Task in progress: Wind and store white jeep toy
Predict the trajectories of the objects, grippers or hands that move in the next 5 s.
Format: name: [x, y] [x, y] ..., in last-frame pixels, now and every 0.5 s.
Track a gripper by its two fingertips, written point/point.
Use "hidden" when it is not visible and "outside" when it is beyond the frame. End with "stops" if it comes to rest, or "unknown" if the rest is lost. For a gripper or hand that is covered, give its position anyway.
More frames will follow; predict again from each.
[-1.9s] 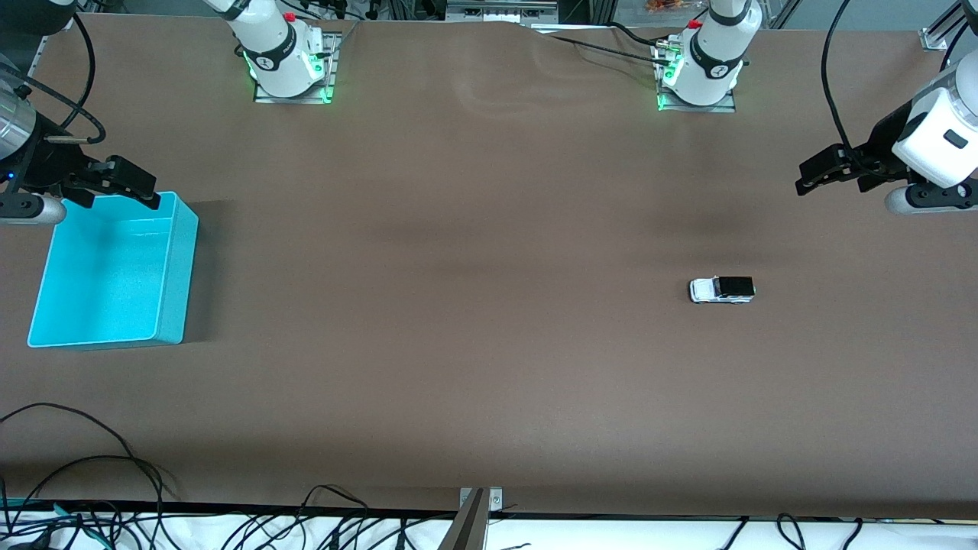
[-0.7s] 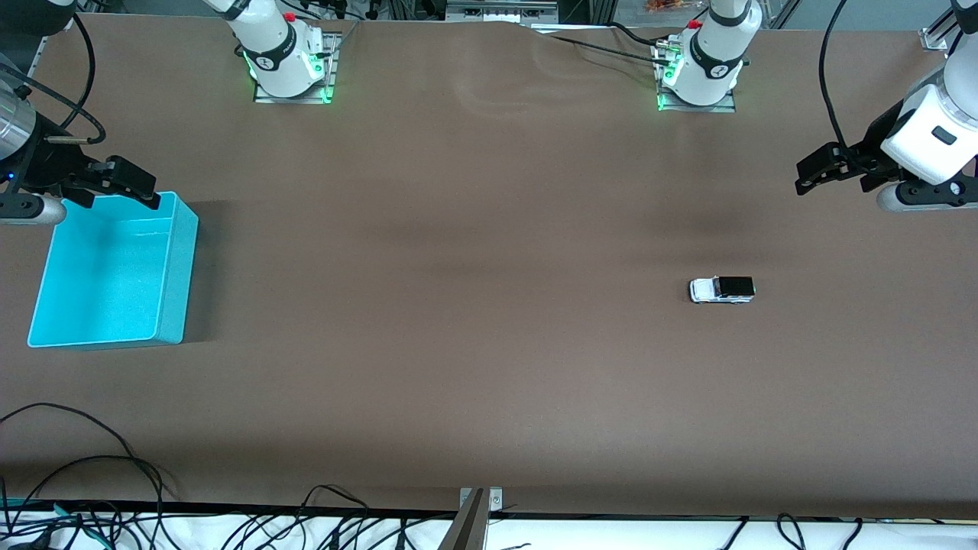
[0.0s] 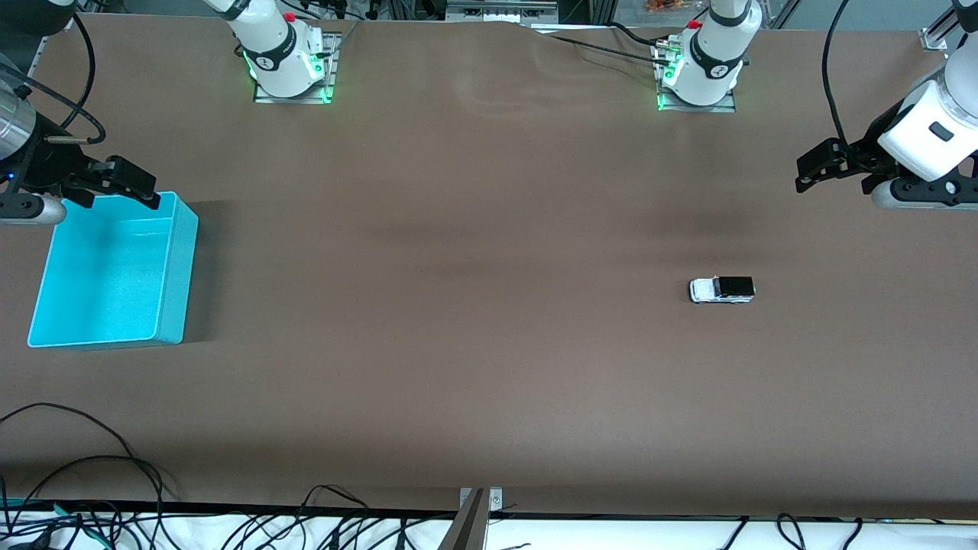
robot's left gripper: [800, 185]/[860, 188] [798, 185]/[858, 187] [788, 182]/[849, 186] [789, 181]/[849, 186] [794, 180]/[856, 184] [794, 181]/[856, 186] [790, 192]/[849, 200] [782, 206]/[830, 237] [790, 217]/[824, 261] [770, 246]/[786, 291] [738, 261]/[746, 299]

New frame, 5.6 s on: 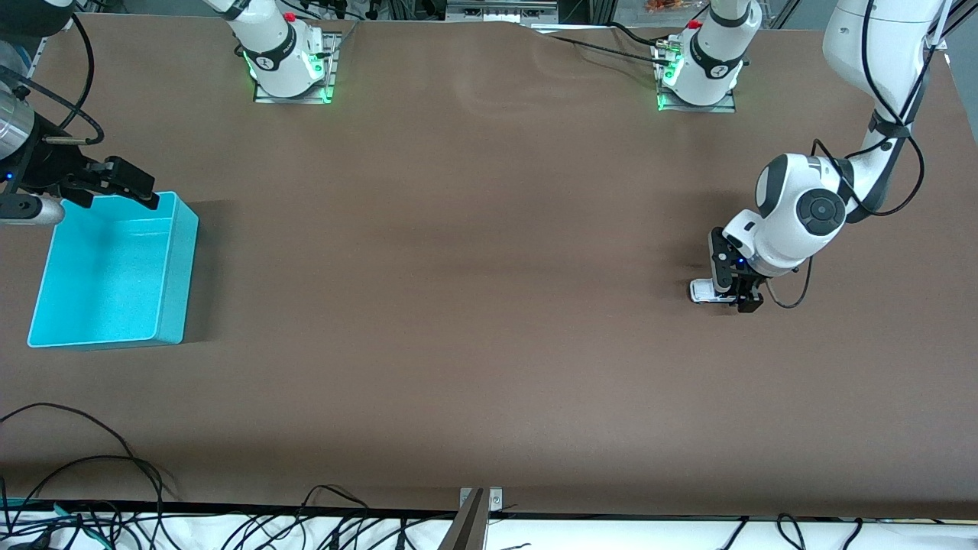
white jeep toy: [721, 290] [721, 290] [727, 291] [754, 292] [782, 293] [806, 293] [818, 290] [818, 287] [806, 286] [766, 288] [709, 291]
robot's left gripper: [728, 266]/[733, 303] [725, 278]/[726, 300] [724, 279]/[726, 299] [747, 281]/[748, 301] [785, 283]/[786, 303] [811, 282]/[814, 303] [823, 281]/[826, 301] [822, 268]/[826, 299] [834, 272]/[837, 312] [826, 268]/[834, 311] [809, 249]/[825, 293]

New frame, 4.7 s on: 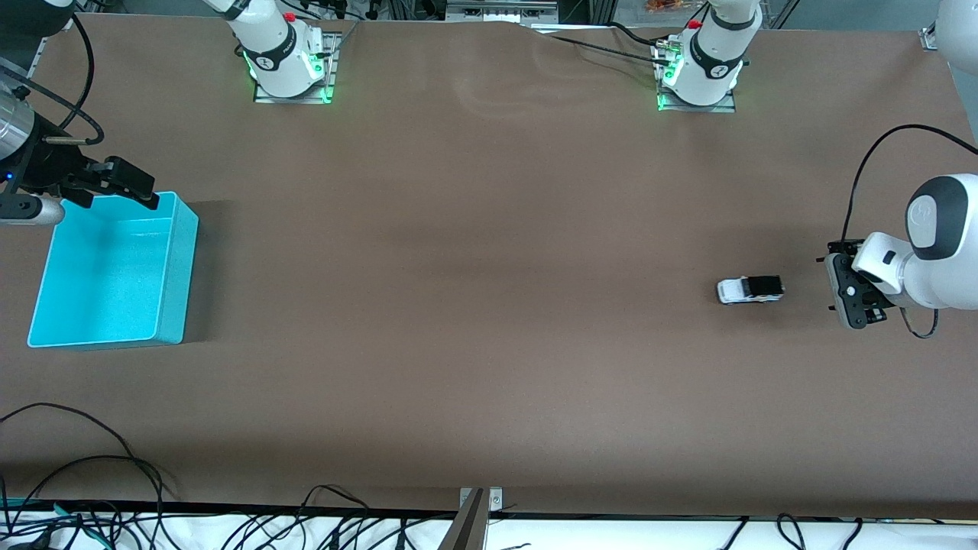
white jeep toy: [750, 289] [680, 293] [596, 299] [503, 307] [413, 314] [343, 320] [310, 323] [296, 325] stops
robot's left gripper: [820, 261]/[831, 304] [796, 242]/[817, 285] [768, 211]/[806, 248] [782, 182]/[834, 211] [800, 185]/[857, 210] [833, 178]/[897, 197] [828, 180]/[891, 198] [834, 179]/[899, 193] [822, 176]/[883, 189] stops
robot's right gripper: [92, 202]/[153, 204] [92, 202]/[153, 204] [92, 202]/[153, 204] [92, 202]/[153, 204] [93, 202]/[153, 204] [102, 210]/[161, 209] [130, 250]/[184, 228] [189, 304]/[217, 261] [243, 334]/[250, 289] [274, 340]/[274, 298] [285, 344]/[283, 305]

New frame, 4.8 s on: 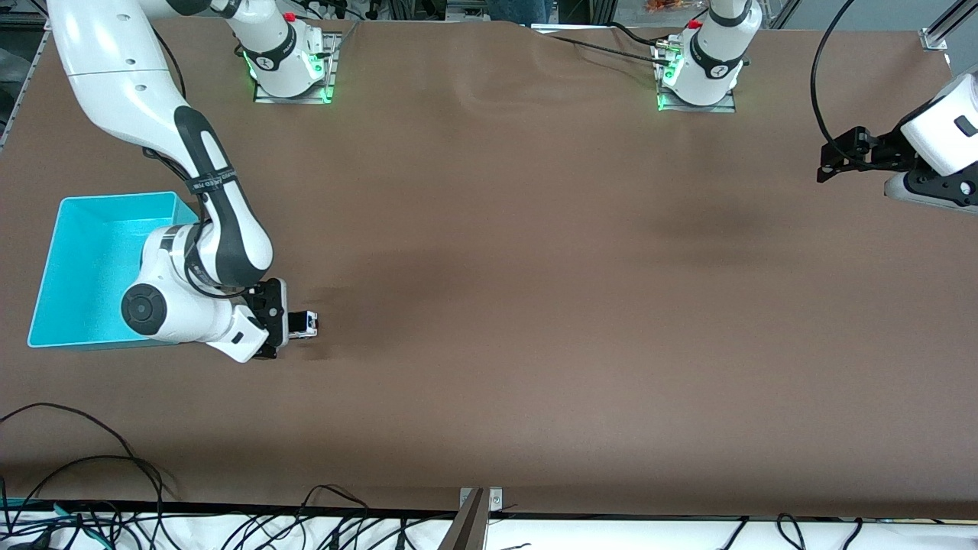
white jeep toy: [287, 325] [289, 325] [279, 323] [200, 290] [107, 251] [87, 231] [105, 232] [125, 247] [135, 253] stops
robot's right gripper: [281, 343]/[280, 302] [295, 336]/[293, 313] [288, 338]/[287, 316] [202, 306]/[204, 280] [96, 263]/[100, 236] [74, 241]/[79, 216] [111, 248]/[114, 226] [126, 259]/[131, 238] [137, 263]/[141, 242] [125, 276]/[132, 237] [97, 283]/[106, 239]

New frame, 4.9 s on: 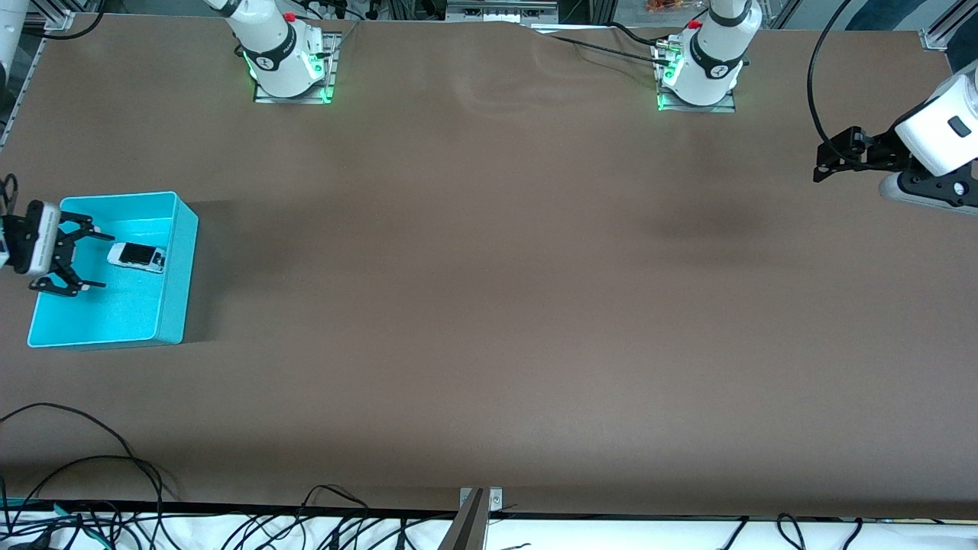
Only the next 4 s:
robot's right gripper: [103, 283]/[111, 240] [79, 276]/[97, 229] [93, 268]/[129, 227] [98, 262]/[143, 228] [89, 222]/[146, 207] [100, 181]/[156, 175] [98, 186]/[156, 181] [88, 192]/[147, 187] [89, 193]/[147, 188]

